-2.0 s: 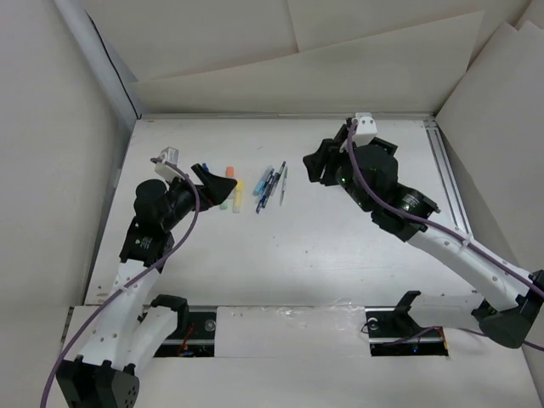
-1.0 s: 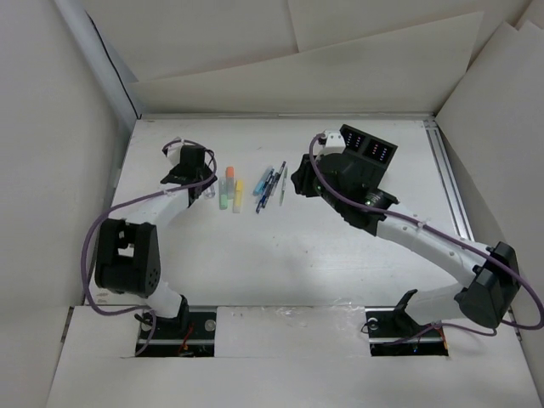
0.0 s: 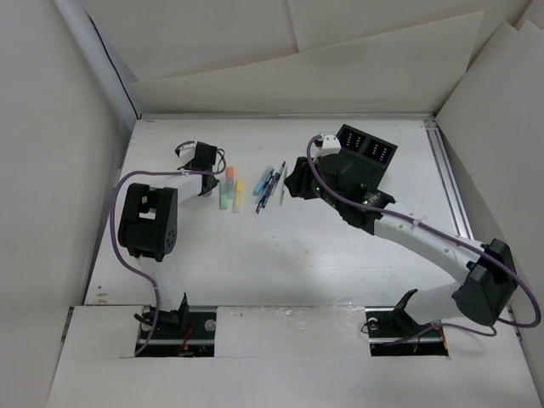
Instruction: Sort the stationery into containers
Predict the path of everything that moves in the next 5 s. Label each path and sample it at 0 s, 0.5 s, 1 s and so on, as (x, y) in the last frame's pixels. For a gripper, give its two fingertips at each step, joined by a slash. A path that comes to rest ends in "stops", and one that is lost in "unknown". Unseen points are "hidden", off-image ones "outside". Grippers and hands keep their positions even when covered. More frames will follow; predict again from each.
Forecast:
clear bottle with blue cap: (207, 181) (231, 159) (276, 183) (283, 189) (285, 190) (306, 170) (355, 128) (353, 138) (348, 142) hidden hidden
robot's left gripper: (202, 188)/(206, 186) (230, 174)/(239, 171) (271, 198)/(278, 200) (279, 197)/(286, 200) (281, 200)/(287, 203) (273, 191)/(291, 198) (247, 197)/(265, 193) (223, 200)/(241, 192) (209, 198)/(220, 192) (217, 199)/(228, 194) (217, 200)/(227, 197)
robot's right gripper: (285, 180)/(298, 179) (290, 172)/(307, 172) (288, 169)/(302, 167) (280, 178)/(293, 178) (280, 178)/(283, 178) (307, 153)/(311, 154) (365, 109)/(370, 111) (361, 116)/(366, 119) (358, 105)/(376, 115) (336, 130)/(348, 135) (326, 136)/(338, 140)

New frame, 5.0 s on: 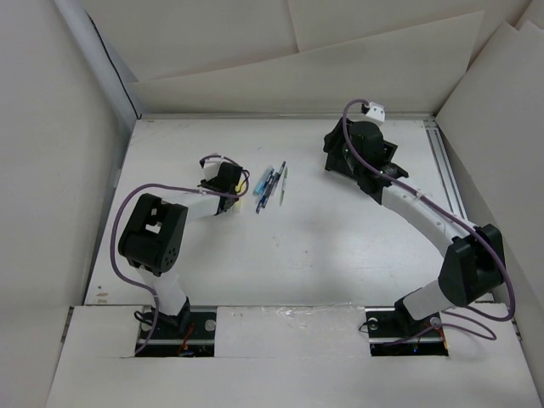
green highlighter: hidden hidden (245, 184) (259, 191) (278, 180) (362, 128) (361, 131) (351, 138) (354, 142) (355, 144) hidden
robot's left gripper: (218, 200)/(227, 197) (214, 206)/(221, 203) (242, 196)/(248, 195) (256, 194)/(261, 195) (252, 195)/(266, 196) (236, 181)/(251, 176) (222, 180)/(236, 174) (217, 185)/(231, 179) (222, 187)/(235, 182) (226, 185)/(231, 183) (221, 188)/(227, 186)
robot's right gripper: (326, 136)/(338, 140) (310, 142)/(327, 146) (267, 169)/(283, 169) (253, 181)/(262, 181) (263, 171)/(265, 171) (371, 111)/(374, 113) (377, 113)/(380, 115) (361, 118)/(363, 119) (359, 121)/(368, 126) (359, 121)/(366, 125) (327, 121)/(341, 126)

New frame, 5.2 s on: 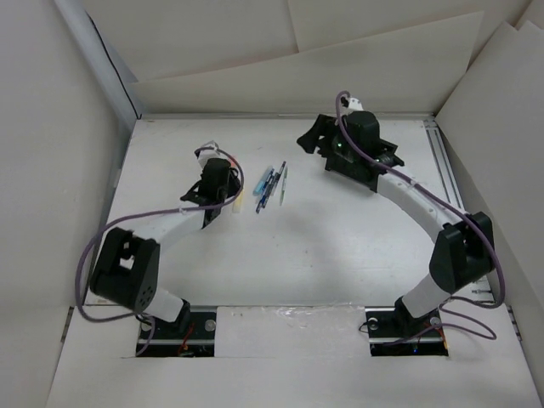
orange highlighter: (233, 173) (260, 185) (270, 187) (289, 174) (329, 149) (338, 145) (346, 141) (348, 144) (343, 141) stops
yellow highlighter: (238, 196) hidden hidden hidden hidden hidden hidden hidden hidden (246, 183) (259, 186)
robot's left gripper: (231, 183)/(237, 180) (262, 200)/(268, 200) (263, 196)/(269, 196) (260, 195)/(273, 196) (246, 192)/(262, 190) (230, 201)/(246, 196) (227, 203)/(244, 198) (228, 203)/(242, 199) (233, 201)/(240, 199) (242, 193)/(249, 191) (257, 200)/(263, 200)
robot's right gripper: (298, 140)/(314, 143) (262, 171)/(278, 170) (266, 174)/(278, 174) (274, 171)/(277, 171) (339, 132)/(342, 134) (377, 113)/(380, 116) (364, 119)/(368, 121) (358, 127)/(365, 130) (343, 120)/(358, 126) (274, 169)/(293, 169) (263, 182)/(277, 182)

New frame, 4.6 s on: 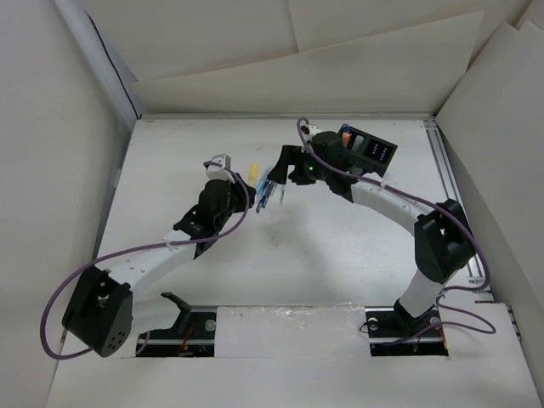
yellow highlighter: (252, 179) (261, 187) (270, 193) (311, 164) (361, 128) (353, 139) (352, 144) (353, 145) hidden hidden hidden
robot's left gripper: (247, 191)/(253, 189) (259, 200)/(266, 200) (260, 202)/(273, 203) (256, 197)/(270, 198) (246, 201)/(260, 199) (242, 199)/(255, 196) (244, 186)/(258, 183) (250, 190)/(261, 189) (252, 190)/(261, 190) (253, 186)/(264, 185) (258, 173)/(266, 172)
robot's right gripper: (268, 176)/(287, 177) (263, 182)/(274, 182) (264, 184)/(267, 184) (330, 134)/(333, 135) (375, 107)/(378, 109) (361, 119)/(365, 121) (353, 123)/(370, 131) (352, 146)/(352, 146) (341, 152)/(341, 152) (335, 154)/(338, 155) (333, 156)/(337, 157)

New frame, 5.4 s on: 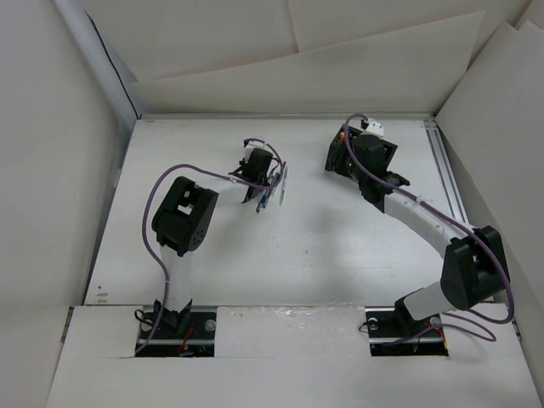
light blue highlighter: hidden hidden (279, 184) (283, 188) (285, 190) (292, 183) (308, 169) (341, 143) (346, 141) hidden hidden
robot's left gripper: (255, 179)/(259, 178) (250, 175)/(255, 174) (274, 193)/(278, 194) (281, 191)/(285, 192) (283, 191)/(287, 192) (283, 191)/(287, 192) (271, 180)/(285, 184) (252, 187)/(265, 185) (249, 196)/(261, 193) (249, 195)/(258, 194) (259, 180)/(265, 179)
robot's right gripper: (331, 156)/(336, 158) (308, 157)/(323, 160) (282, 163)/(299, 163) (280, 168)/(296, 171) (283, 170)/(288, 172) (280, 174)/(284, 175) (305, 155)/(309, 157) (368, 105)/(373, 109) (360, 117)/(366, 120) (345, 120)/(364, 128) (345, 145)/(345, 145)

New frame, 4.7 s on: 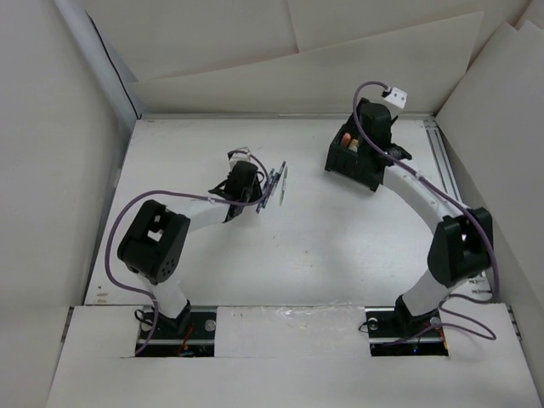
clear blue gel pen: (265, 187) (265, 187) (265, 187) hidden hidden (265, 177) (278, 196) (291, 190) (343, 162) (368, 155) (382, 154)
robot's left gripper: (251, 191)/(259, 189) (259, 183)/(265, 183) (261, 184)/(266, 184) (260, 186)/(264, 186) (252, 188)/(255, 188) (265, 185)/(268, 185) (277, 195)/(280, 196) (278, 198)/(283, 199) (262, 193)/(270, 193) (254, 209)/(262, 208) (255, 208)/(265, 207)
robot's right gripper: (353, 117)/(368, 125) (336, 159)/(336, 159) (326, 164)/(329, 165) (325, 166)/(328, 167) (309, 168)/(322, 171) (284, 175)/(300, 177) (281, 176)/(294, 179) (282, 176)/(283, 177) (360, 139)/(361, 139) (416, 117)/(417, 118) (408, 125)/(411, 128)

